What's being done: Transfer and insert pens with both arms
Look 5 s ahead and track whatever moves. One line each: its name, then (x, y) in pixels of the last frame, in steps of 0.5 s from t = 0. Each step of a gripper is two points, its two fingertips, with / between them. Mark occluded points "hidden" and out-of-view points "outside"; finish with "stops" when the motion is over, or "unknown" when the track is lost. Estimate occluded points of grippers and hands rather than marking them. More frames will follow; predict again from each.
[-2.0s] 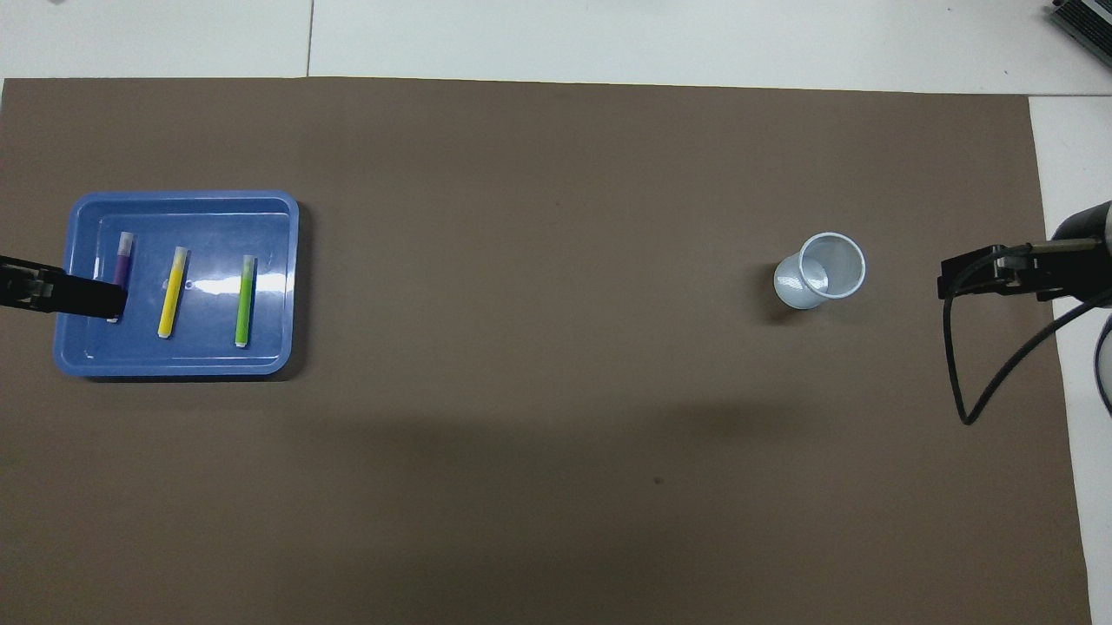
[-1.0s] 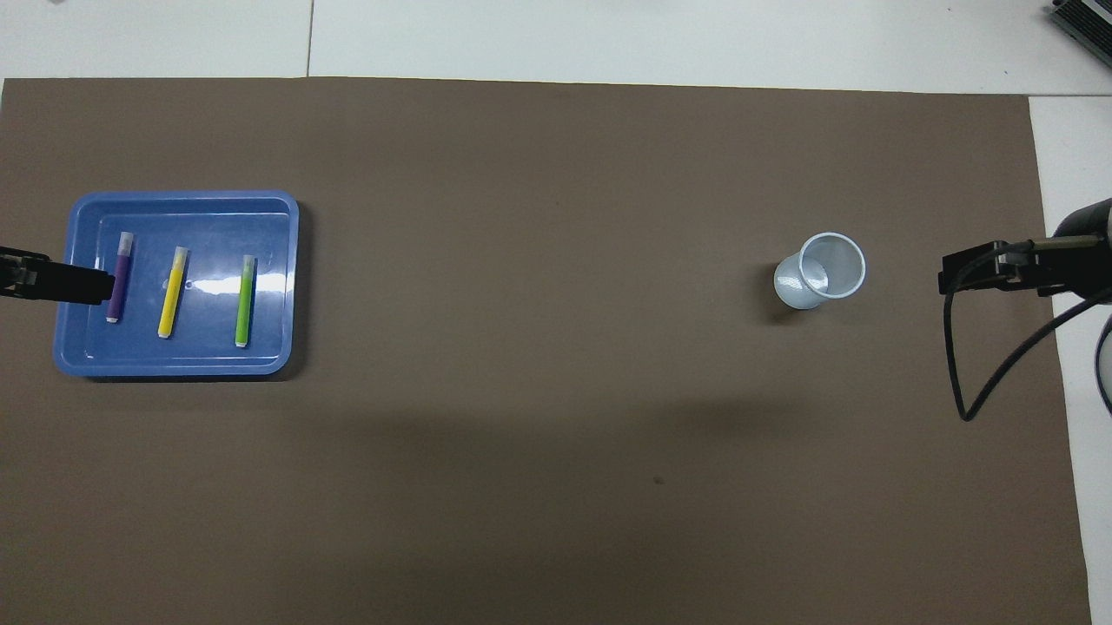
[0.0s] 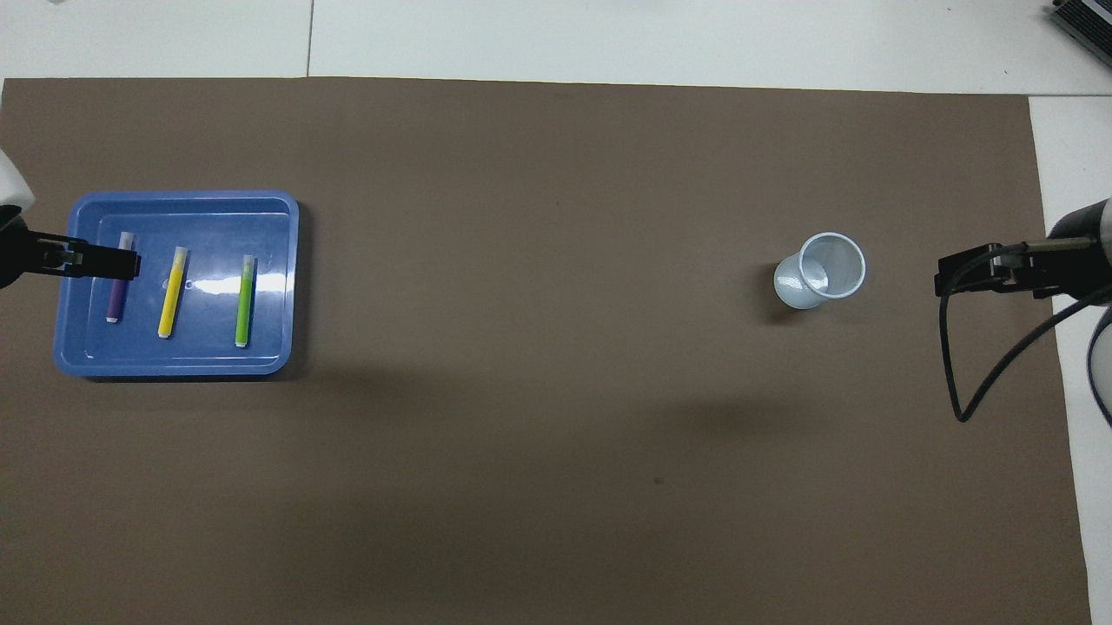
robot's left gripper: (153, 264)/(69, 252) (192, 263)/(120, 254) (211, 257)/(145, 249) (236, 264)/(176, 258) (241, 271)/(183, 265) (242, 273)/(187, 267) (247, 276)/(193, 272) (255, 286)/(207, 282) (255, 286)/(212, 283) (254, 290)/(218, 288) (252, 287)/(226, 284)
robot's right gripper: (1030, 290)/(938, 288) (1018, 291)/(927, 291) (1019, 306)/(927, 307) (1010, 308)/(919, 310) (982, 302)/(895, 303) (964, 290)/(880, 291) stops

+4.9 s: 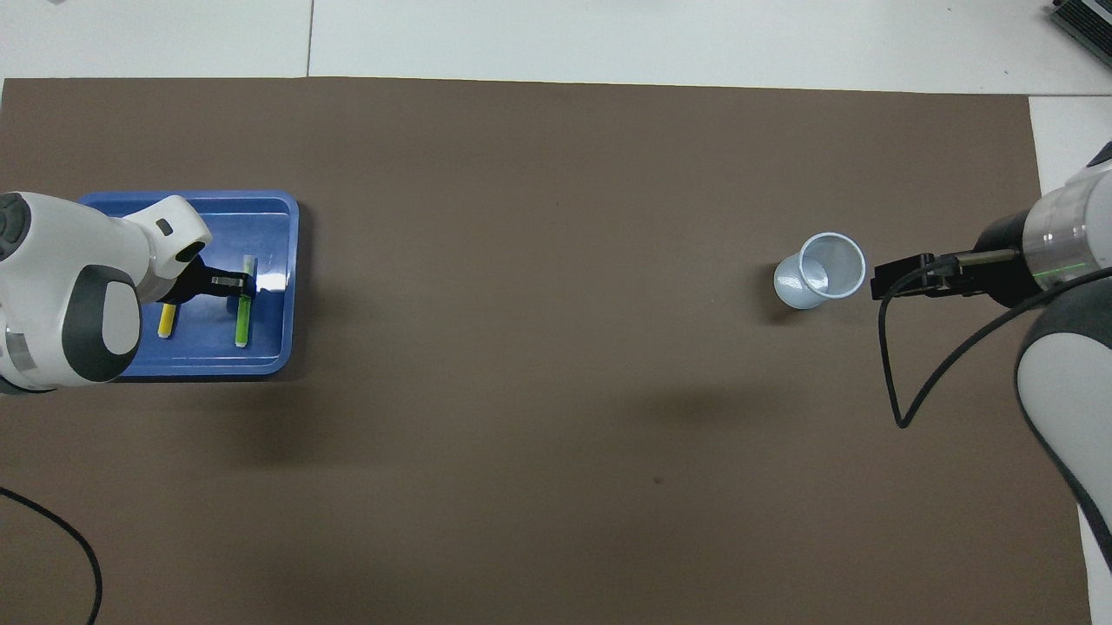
green pen: (245, 300) (244, 300) (242, 300) (241, 300) (240, 300) (238, 300) (230, 299) (229, 296) (282, 308) (347, 314) (430, 311)
robot's left gripper: (251, 289)/(226, 286) (251, 286)/(228, 284) (245, 285)/(235, 284) (242, 284)/(236, 283) (255, 286)/(223, 283) (251, 287)/(235, 286) (241, 287)/(230, 287) (237, 292)/(226, 294) (296, 306)/(288, 314) (358, 306)/(352, 316) (431, 303)/(427, 316)
robot's right gripper: (960, 286)/(877, 289) (960, 286)/(877, 289) (960, 286)/(877, 289) (960, 286)/(877, 289) (960, 286)/(877, 290) (960, 286)/(877, 290) (960, 286)/(877, 290) (955, 287)/(871, 291) (938, 293)/(855, 298) (894, 311)/(812, 305) (820, 345)/(752, 315)

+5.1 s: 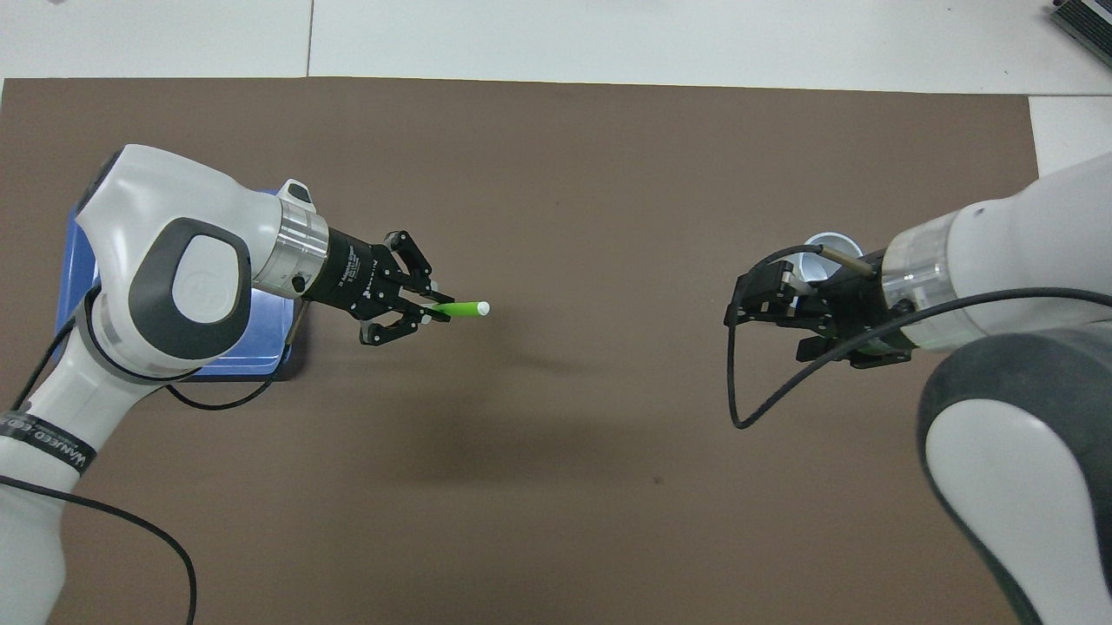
green pen: (445, 311) (499, 304) (514, 309) (523, 316) (532, 322) (535, 323) (538, 323) (539, 323) (546, 321) (565, 315) (630, 318)
robot's left gripper: (445, 302)/(442, 314) (502, 296)/(500, 309) (512, 301)/(511, 314) (519, 305)/(517, 318) (530, 313)/(528, 326) (533, 315)/(531, 328) (533, 315)/(532, 328) (534, 314)/(532, 327) (535, 313)/(533, 327) (533, 286)/(525, 348) (478, 293)/(446, 358)
robot's right gripper: (800, 350)/(732, 317) (678, 362)/(613, 326) (661, 340)/(598, 308) (633, 329)/(571, 312) (603, 317)/(544, 303) (587, 324)/(535, 314) (578, 321)/(542, 316) (565, 318)/(550, 315) (566, 316)/(551, 314) (578, 308)/(564, 306) (645, 311)/(631, 311)

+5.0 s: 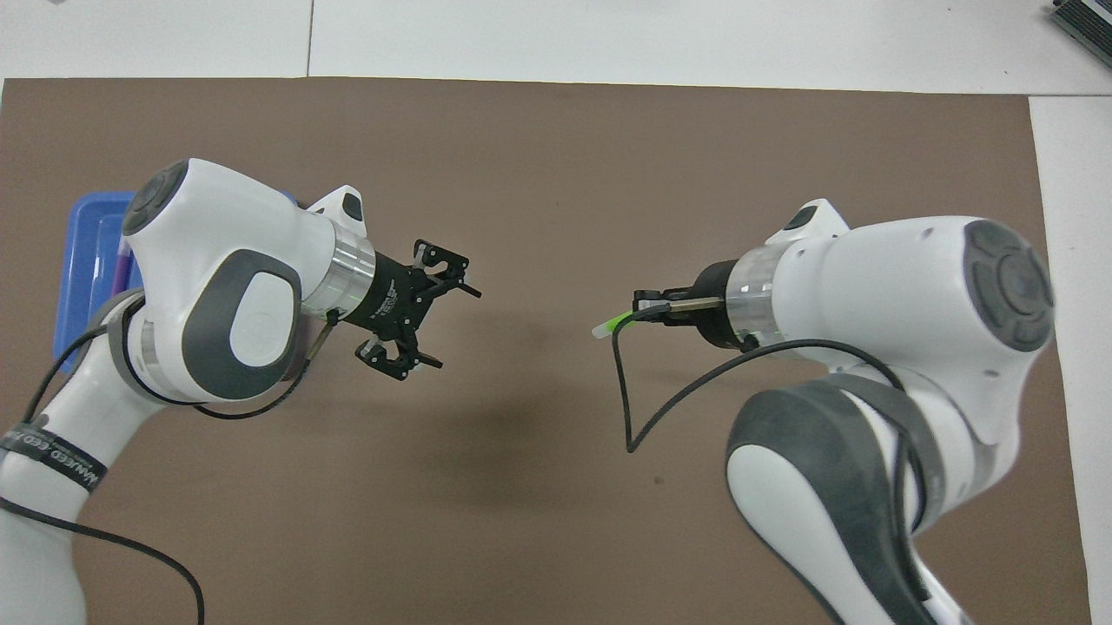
green pen: (632, 318) (794, 311) (892, 274) (881, 259) (869, 249) (855, 265) (840, 278) (831, 261) (820, 267) stops
robot's left gripper: (475, 293)/(441, 358) (388, 298)/(333, 339) (299, 273)/(235, 283) (220, 251)/(149, 242) (202, 242)/(133, 233) (195, 234)/(128, 224) (193, 240)/(130, 228) (181, 262)/(123, 253) (186, 273)/(133, 264) (190, 278)/(144, 271) (192, 280)/(148, 274)
robot's right gripper: (650, 311)/(636, 310) (815, 302)/(799, 306) (919, 261)/(904, 269) (898, 233)/(883, 241) (891, 239)/(877, 245) (878, 253)/(865, 259) (888, 255)/(847, 271) (907, 248)/(841, 274) (928, 279)/(858, 309) (913, 287)/(841, 324) (890, 298)/(820, 336)

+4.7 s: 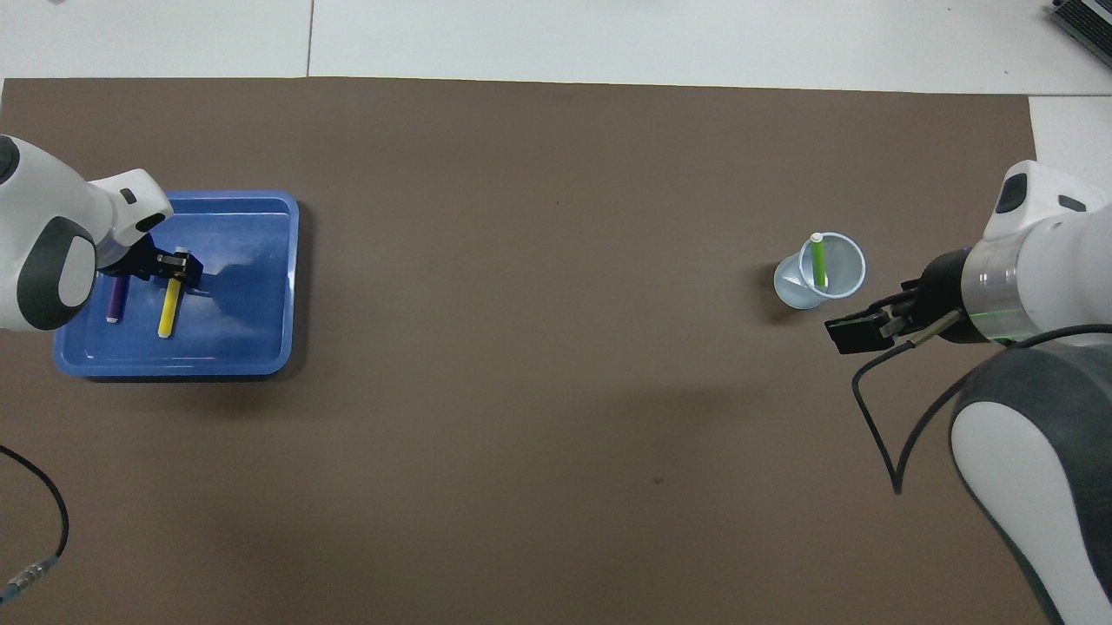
yellow pen: (172, 292) (172, 292) (172, 292) (172, 292) (176, 293) (182, 293) (212, 290) (258, 286) (377, 302) (431, 288) (490, 282)
robot's left gripper: (192, 279)/(147, 273) (191, 280)/(149, 275) (191, 280)/(156, 276) (191, 280)/(160, 277) (184, 279)/(172, 278) (192, 281)/(180, 280) (197, 272)/(186, 272) (262, 270)/(251, 274) (372, 289)/(364, 299) (426, 280)/(421, 292) (482, 275)/(479, 289)
robot's right gripper: (903, 293)/(833, 328) (845, 308)/(773, 347) (836, 309)/(763, 345) (847, 303)/(772, 337) (846, 303)/(772, 338) (843, 304)/(769, 339) (846, 303)/(772, 338) (846, 305)/(771, 337) (815, 325)/(738, 332) (740, 346)/(664, 323) (695, 322)/(631, 289)

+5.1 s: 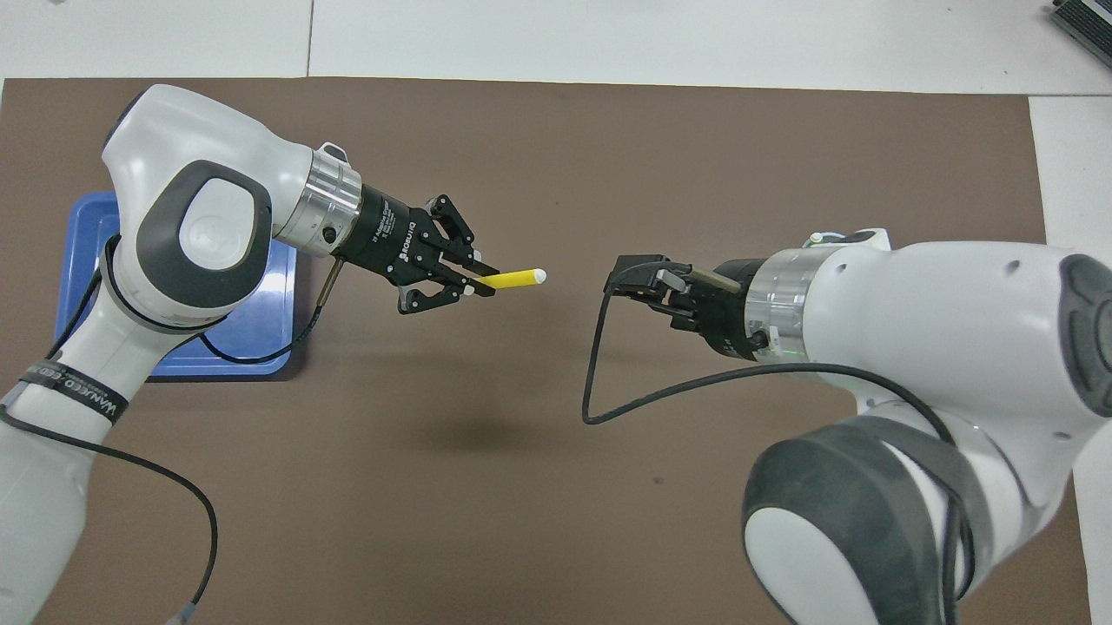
yellow pen: (500, 281) (531, 288) (544, 286) (556, 286) (556, 285) (560, 282) (582, 292) (675, 311) (778, 294) (859, 263) (864, 255)
robot's left gripper: (491, 275)/(488, 289) (526, 282)/(523, 296) (537, 281)/(534, 295) (553, 280)/(551, 294) (552, 278)/(550, 292) (552, 276)/(550, 295) (540, 251)/(529, 327) (503, 272)/(480, 346) (465, 319)/(419, 377) (428, 315)/(374, 364) (292, 283)/(229, 299)
robot's right gripper: (676, 317)/(615, 285) (641, 303)/(590, 276) (625, 290)/(576, 266) (600, 283)/(559, 265) (587, 276)/(573, 269) (586, 275)/(573, 269) (598, 285)/(584, 283) (701, 299)/(686, 303) (784, 282)/(770, 290) (878, 248)/(864, 257) (882, 237)/(869, 245)

